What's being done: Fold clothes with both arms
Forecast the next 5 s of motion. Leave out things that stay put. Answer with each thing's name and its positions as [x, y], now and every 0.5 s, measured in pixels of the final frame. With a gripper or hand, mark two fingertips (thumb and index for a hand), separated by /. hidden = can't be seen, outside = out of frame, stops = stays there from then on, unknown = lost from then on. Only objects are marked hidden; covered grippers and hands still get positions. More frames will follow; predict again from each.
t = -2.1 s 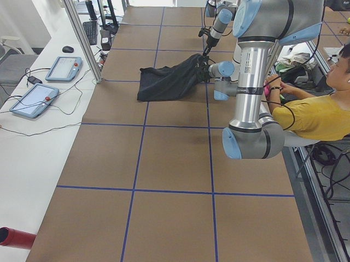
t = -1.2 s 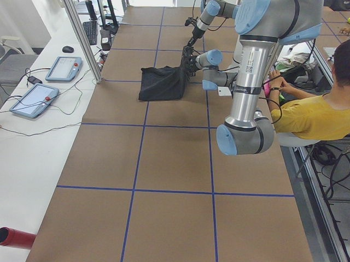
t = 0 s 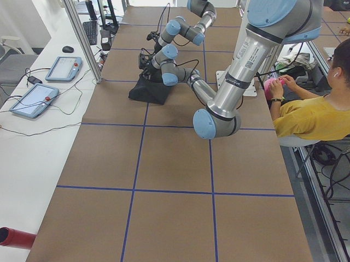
hand on the left: [280, 82]/[276, 80] [278, 84]/[273, 82] [276, 87]/[271, 83] [273, 85]/[272, 80] [273, 86]/[270, 81] [274, 86]/[268, 81] [273, 87]/[268, 82] [273, 87]/[268, 83] [274, 86]/[269, 82] [275, 87]/[270, 83] [275, 89]/[270, 85]
hand on the right: [283, 81]/[279, 77] [280, 82]/[277, 78] [278, 83]/[274, 79] [280, 83]/[275, 79] [278, 84]/[272, 79] [275, 85]/[270, 80] [275, 84]/[271, 79] [275, 83]/[272, 78] [277, 82]/[273, 78] [278, 84]/[274, 79] [277, 86]/[275, 81]
robot's left gripper: [142, 76]/[142, 75] [130, 84]/[130, 83] [125, 89]/[125, 87] [123, 90]/[126, 79] [129, 98]/[134, 87] [129, 99]/[135, 88] [130, 99]/[135, 88] [130, 99]/[135, 87] [130, 98]/[135, 87] [131, 98]/[136, 87] [133, 98]/[138, 86]
robot's right gripper: [151, 62]/[151, 62] [146, 66]/[146, 66] [143, 68]/[144, 67] [138, 66]/[142, 62] [150, 76]/[154, 69] [153, 79]/[155, 72] [147, 76]/[148, 72] [148, 79]/[148, 78] [140, 75]/[140, 75] [128, 64]/[128, 64] [127, 63]/[127, 63]

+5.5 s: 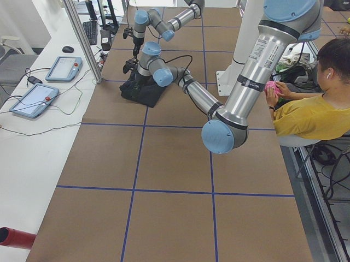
pink plush toy: [272, 90] hidden hidden hidden [272, 87] [274, 86] [274, 86] [275, 87] [275, 89] [277, 88] [279, 86]
hand on the left: [275, 91]/[270, 87] outside outside outside [273, 88]/[267, 85] [276, 85]/[269, 81] [275, 85]/[269, 82] [277, 86]/[271, 82] [282, 86]/[276, 82] [285, 87]/[279, 83] [285, 87]/[280, 83]
hand on the right: [277, 88]/[275, 82] outside outside outside [276, 87]/[273, 82] [281, 83]/[282, 76] [281, 85]/[281, 77] [281, 86]/[281, 79] [283, 85]/[282, 80] [287, 85]/[286, 80] [290, 86]/[289, 80]
robot's left gripper: [134, 99]/[140, 90] [132, 127]/[138, 116] [137, 160]/[144, 145] [156, 185]/[162, 166] [163, 190]/[167, 171] [160, 188]/[165, 169] [160, 188]/[165, 169] [161, 189]/[166, 170] [164, 194]/[168, 174] stops
robot's right gripper: [136, 57]/[138, 53] [153, 35]/[154, 28] [165, 19]/[164, 13] [177, 10]/[176, 5] [183, 8]/[183, 3] stops

